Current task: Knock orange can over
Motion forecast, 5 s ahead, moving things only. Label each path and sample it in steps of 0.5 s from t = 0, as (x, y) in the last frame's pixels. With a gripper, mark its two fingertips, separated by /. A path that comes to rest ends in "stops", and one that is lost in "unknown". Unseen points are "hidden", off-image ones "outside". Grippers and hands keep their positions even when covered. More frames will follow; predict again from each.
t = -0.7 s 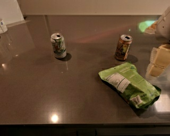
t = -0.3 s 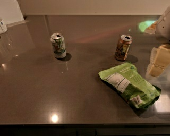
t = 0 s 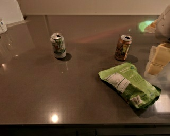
orange can: (123, 48) (123, 48) (123, 48) (123, 48) (123, 48) (123, 48) (123, 48) (124, 47) (124, 44) (120, 44) (116, 47)
robot gripper: (148, 76)/(146, 31) (138, 67)/(142, 28) (127, 59)/(136, 27) (120, 54)/(132, 28) (119, 53)/(130, 30) (119, 51)/(127, 34) (118, 50)/(124, 37) (119, 48)/(122, 38) (118, 47)/(120, 37) (115, 48)/(116, 38) (112, 52)/(111, 41)

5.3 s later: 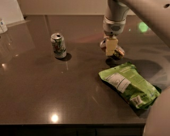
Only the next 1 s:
orange can: (112, 49) (110, 52) (104, 56)
robot gripper: (109, 55)/(108, 44) (109, 59)/(107, 44) (112, 67)/(105, 40)

